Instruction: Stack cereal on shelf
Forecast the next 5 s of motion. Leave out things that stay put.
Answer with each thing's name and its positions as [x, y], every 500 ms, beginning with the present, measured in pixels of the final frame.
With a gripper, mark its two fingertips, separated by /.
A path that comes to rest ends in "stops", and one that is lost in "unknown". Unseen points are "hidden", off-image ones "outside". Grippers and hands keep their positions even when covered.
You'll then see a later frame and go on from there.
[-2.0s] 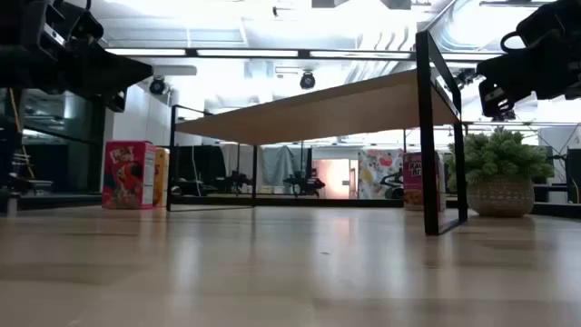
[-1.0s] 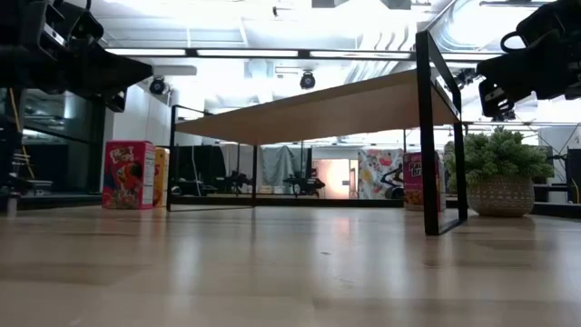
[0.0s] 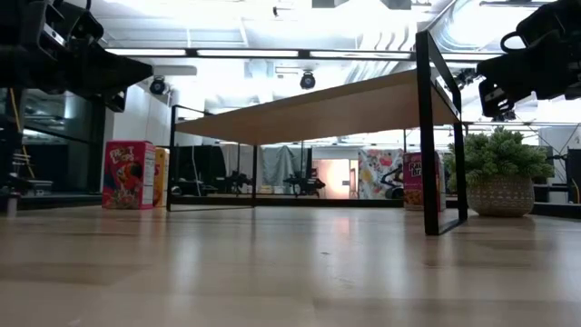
robot's left gripper: [153, 70]/[153, 70] [153, 70]/[153, 70] [153, 70]/[153, 70] [153, 70]/[153, 70] [153, 70]/[153, 70] [153, 70]/[153, 70] [154, 68]/[154, 68] [168, 56]/[170, 50] [155, 94]/[153, 94] [154, 117]/[141, 120] [153, 139]/[138, 143]

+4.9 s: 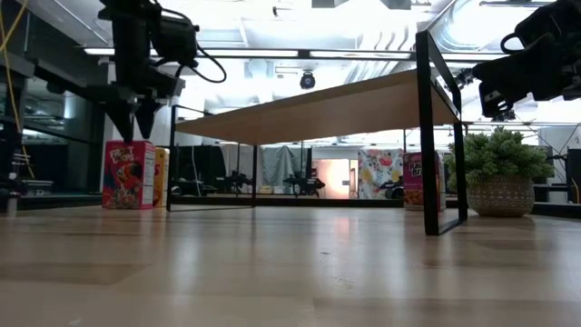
red Froot Loops cereal box: [128, 174] [128, 174] [134, 160] [150, 124] [166, 87] [212, 59] [246, 83] [259, 96] [263, 95] [261, 97] [264, 84]
robot's left gripper: [148, 139]/[132, 143] [143, 145]/[129, 148] [138, 167]/[125, 168] [132, 168]/[126, 168] [141, 113]/[137, 114] [218, 55]/[217, 57] [255, 85]/[249, 85] [263, 97]/[256, 99] [270, 93]/[260, 96] [265, 94]/[258, 96] [267, 81]/[260, 82]

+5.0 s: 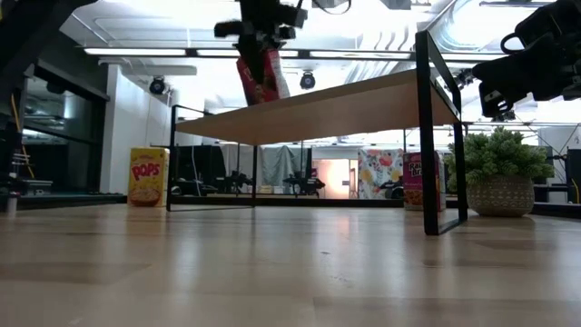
red Froot Loops cereal box: [264, 84] [265, 78] [263, 82] [263, 82] [263, 82] [264, 82] [261, 86] [255, 91] [257, 90] [259, 93] [259, 96]
robot's left gripper: [267, 81]/[260, 82] [269, 78]/[264, 77] [267, 81]/[262, 80] [267, 81]/[262, 80] [267, 81]/[262, 80] [268, 81]/[263, 80] [264, 83]/[259, 83] [259, 90]/[254, 90] [262, 88]/[256, 88] [263, 89]/[256, 88] [260, 78]/[254, 79]

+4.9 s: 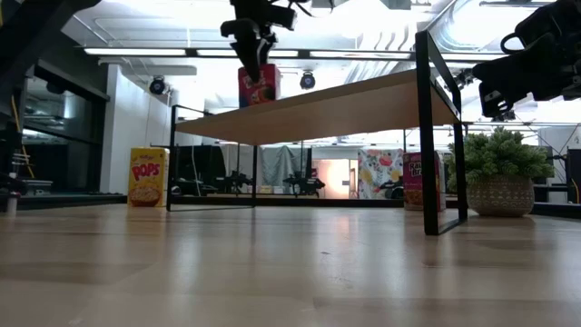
robot's left gripper: [261, 80]/[255, 81] [257, 68]/[251, 69] [257, 43]/[254, 44] [248, 21]/[248, 21] [236, 85]/[236, 85] [241, 103]/[241, 103] [228, 94]/[228, 94] [193, 44]/[193, 44] [187, 36]/[187, 36] [187, 33]/[187, 33] [189, 37]/[189, 37]
robot's right gripper: [476, 70]/[476, 70] [476, 70]/[476, 70] [476, 70]/[476, 70] [476, 70]/[476, 70] [476, 70]/[476, 70] [476, 70]/[476, 70] [476, 70]/[476, 70] [476, 70]/[476, 70] [476, 70]/[476, 70] outside outside/[443, 19]

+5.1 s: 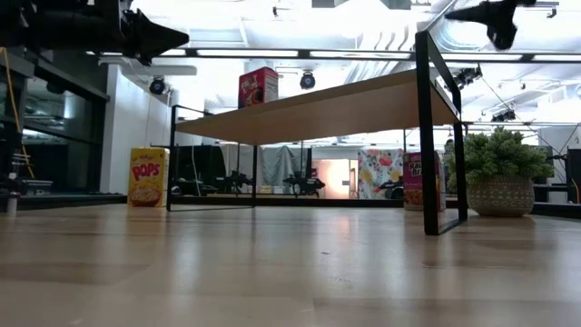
robot's left gripper: [189, 38]/[189, 38] [191, 48]/[191, 48] [190, 60]/[190, 59] stops
robot's right gripper: outside/[444, 12] outside outside outside outside outside outside outside outside outside outside

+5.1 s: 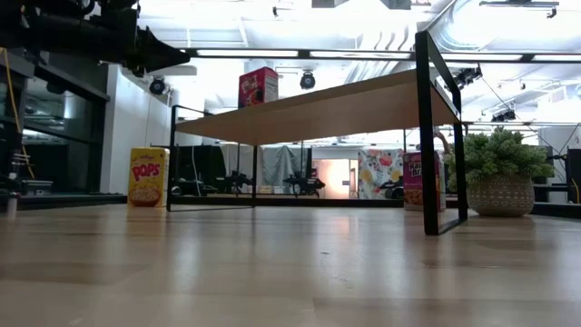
pink and white cereal box: hidden hidden hidden hidden hidden hidden hidden [503, 7] [418, 20] [333, 33] [278, 49]
robot's left gripper: [190, 58]/[190, 58] [190, 58]/[190, 58] [190, 58]/[190, 58] [190, 58]/[190, 58] [190, 58]/[190, 58] [190, 58]/[190, 58] [190, 57]/[190, 56] [190, 56]/[190, 56] [190, 55]/[190, 55] [190, 54]/[190, 54] [190, 42]/[190, 42]
robot's right gripper: outside outside outside outside outside outside outside outside outside [302, 1]/[312, 15] [278, 39]/[287, 49]

